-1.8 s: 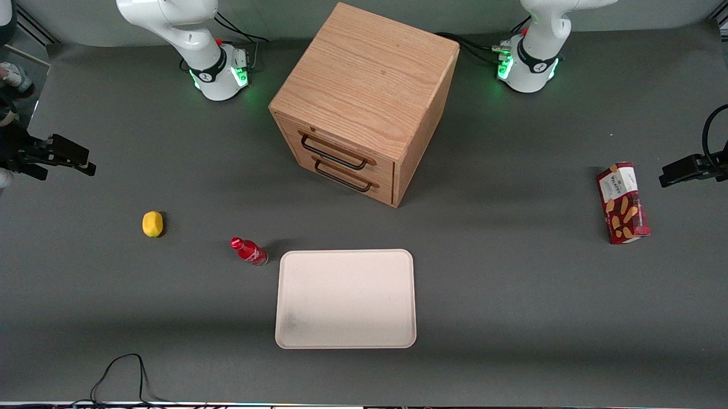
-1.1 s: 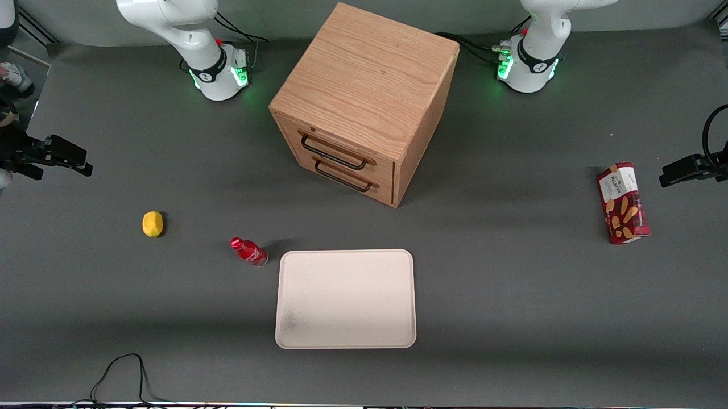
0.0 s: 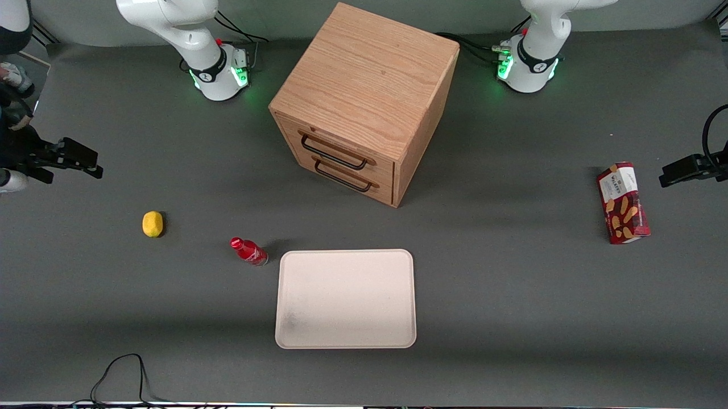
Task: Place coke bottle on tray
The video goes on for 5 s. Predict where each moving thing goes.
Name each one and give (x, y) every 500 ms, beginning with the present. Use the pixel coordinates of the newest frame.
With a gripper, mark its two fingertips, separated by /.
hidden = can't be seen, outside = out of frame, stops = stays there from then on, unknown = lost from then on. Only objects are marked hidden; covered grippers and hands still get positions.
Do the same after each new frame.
red coke bottle: (250, 252) (250, 252) (250, 252) (250, 252) (250, 252) (250, 252) (250, 252) (250, 252) (250, 252) (249, 250) (234, 237)
gripper: (55, 180)/(101, 175) (126, 219)/(172, 213) (150, 213)/(196, 207) (161, 197)/(206, 190) (183, 223)/(225, 216) (206, 237)/(243, 231) (219, 250)/(253, 244) (223, 253)/(256, 248) (227, 252)/(253, 248) (235, 251)/(246, 249) (214, 241)/(226, 239)

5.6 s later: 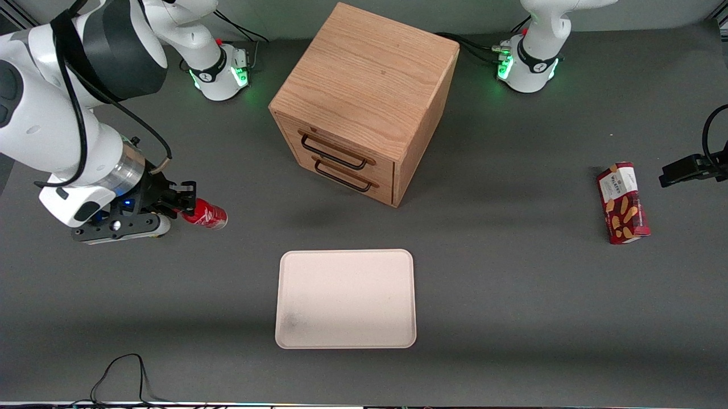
red coke bottle: (202, 212) (227, 239) (252, 266) (268, 288) (280, 302) (286, 308) stops
gripper: (178, 214)/(193, 212) (202, 240)/(217, 237) (230, 267)/(244, 263) (249, 290)/(262, 286) (265, 308)/(278, 305) (271, 311)/(283, 309) (270, 314)/(285, 311) (231, 293)/(271, 287) (151, 219)/(196, 216) (76, 177)/(122, 174) (47, 176)/(95, 172)

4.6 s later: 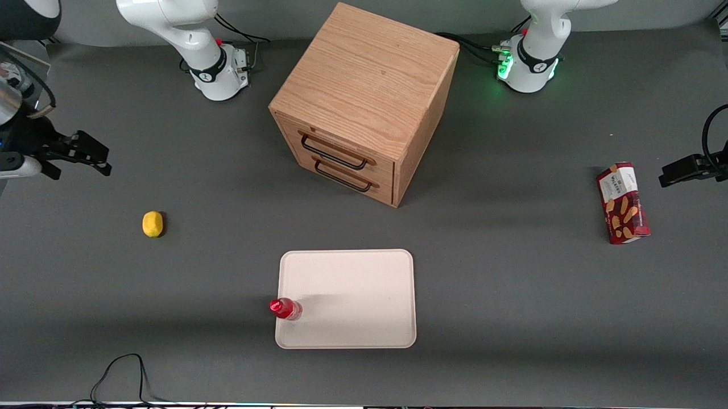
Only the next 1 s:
gripper: (62, 176)/(108, 173) (45, 175)/(93, 170) (41, 178)/(89, 173)

